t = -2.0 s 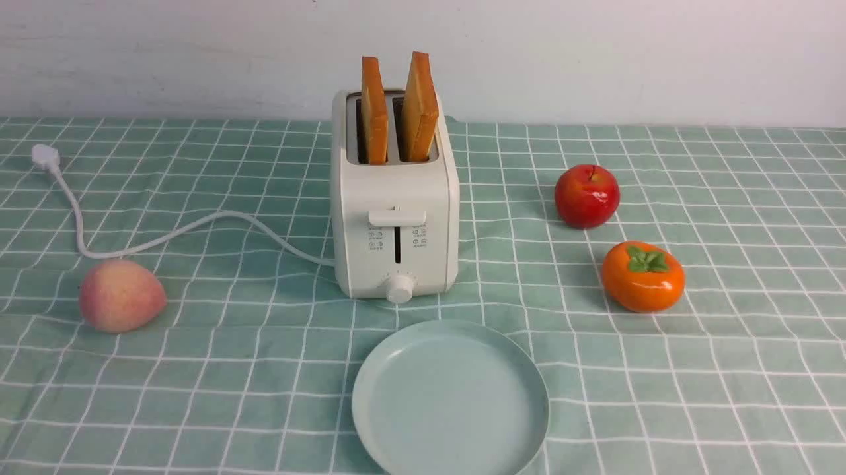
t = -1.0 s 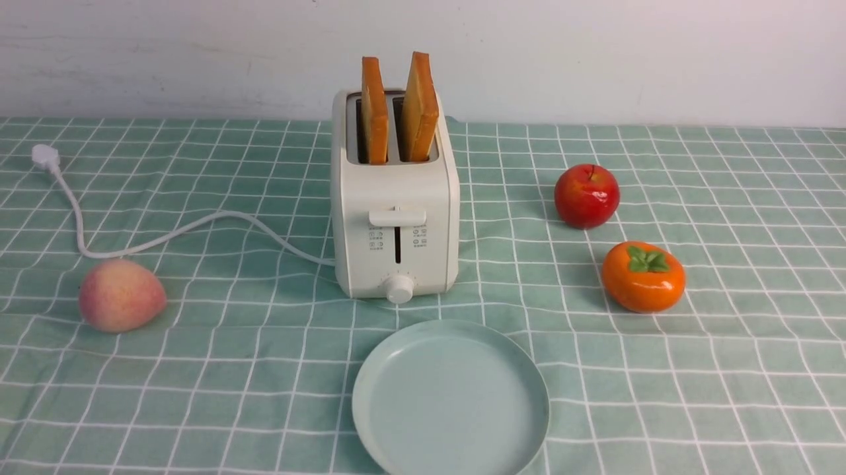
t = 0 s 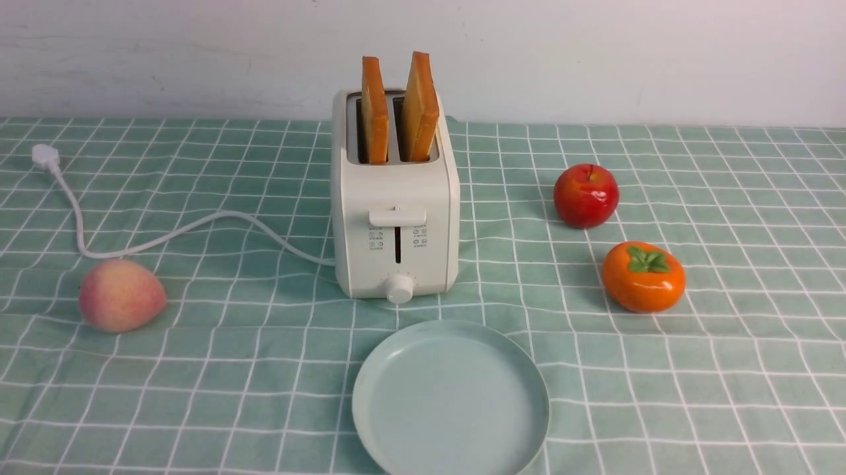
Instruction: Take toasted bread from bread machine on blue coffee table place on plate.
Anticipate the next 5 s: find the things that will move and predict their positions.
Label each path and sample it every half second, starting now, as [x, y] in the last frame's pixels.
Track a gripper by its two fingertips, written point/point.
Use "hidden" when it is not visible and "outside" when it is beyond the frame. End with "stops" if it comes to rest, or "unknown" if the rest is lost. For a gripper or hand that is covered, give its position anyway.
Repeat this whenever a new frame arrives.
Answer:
toasted bread slice: [419, 116] [419, 116] [419, 116] [419, 116] [419, 116] [452, 88] [508, 42] [632, 55] [505, 277] [439, 391] [455, 401]
robot's left gripper: outside outside/[7, 433] outside outside/[10, 177] [140, 388]/[175, 376] [141, 405]/[177, 395] [141, 402]/[178, 392] [142, 402]/[178, 391] [147, 402]/[183, 391] [150, 395]/[188, 383] [125, 245]/[207, 221]
robot's right gripper: outside outside outside outside [521, 133]/[549, 136] [404, 102]/[442, 109] [430, 90]/[439, 92] outside [499, 284]/[506, 288] [459, 362]/[492, 363] [558, 286]/[608, 271]

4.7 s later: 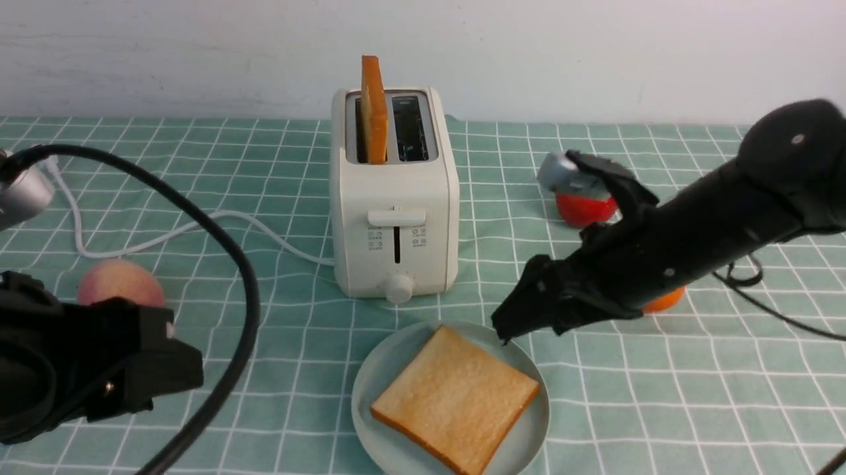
toasted bread slice: [374, 119] [374, 119] [357, 101] [316, 56] [274, 12] [417, 232] [462, 381] [443, 397] stops
robot's left gripper: [147, 386]/[195, 371] [171, 148]/[257, 124] [319, 59]/[391, 49] [358, 106]/[388, 103] outside [422, 268]/[427, 267] [418, 344]/[442, 338] [199, 260]/[281, 256] [105, 421]/[105, 421] outside outside
robot's right gripper: [494, 332]/[542, 324] [616, 281]/[665, 262] [657, 311]/[705, 285] [658, 306]/[706, 280] [659, 306]/[708, 280] [659, 303]/[707, 277] [658, 297]/[705, 272] [740, 308]/[746, 306] [834, 388]/[834, 388] outside outside

